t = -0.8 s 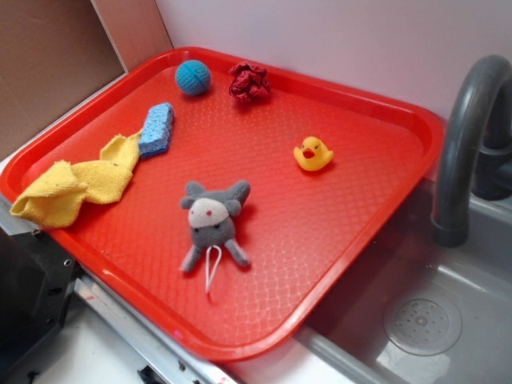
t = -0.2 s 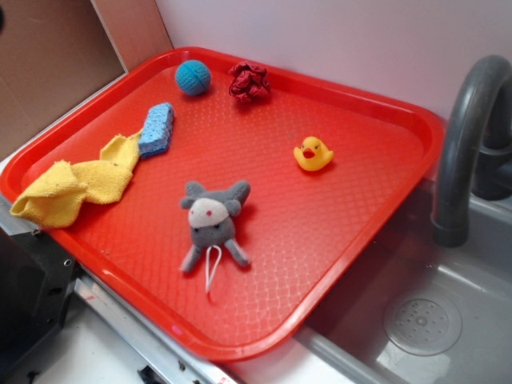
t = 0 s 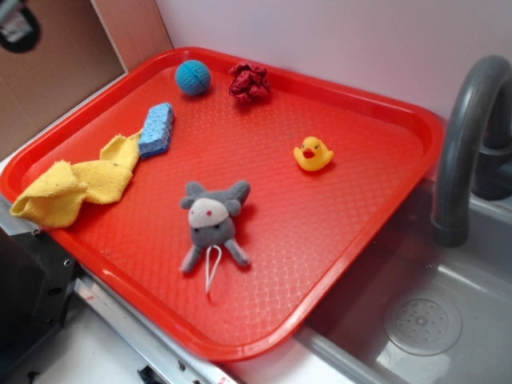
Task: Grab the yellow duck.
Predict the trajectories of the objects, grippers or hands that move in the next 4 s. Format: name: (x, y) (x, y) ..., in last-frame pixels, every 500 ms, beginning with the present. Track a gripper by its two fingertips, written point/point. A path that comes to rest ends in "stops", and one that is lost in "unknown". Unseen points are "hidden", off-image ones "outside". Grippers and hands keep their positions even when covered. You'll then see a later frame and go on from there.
yellow rubber duck: (313, 154) (313, 154) (313, 154) (313, 154) (312, 154) (311, 155) (310, 152) (304, 145) (272, 113)
robot's right gripper: (3, 22)/(32, 45) (118, 37)/(147, 73) (224, 84)/(246, 117) (275, 110)/(293, 146) (299, 127)/(311, 164) (308, 139)/(317, 176) (312, 146)/(319, 173) (312, 148)/(319, 171) (278, 109)/(290, 128)

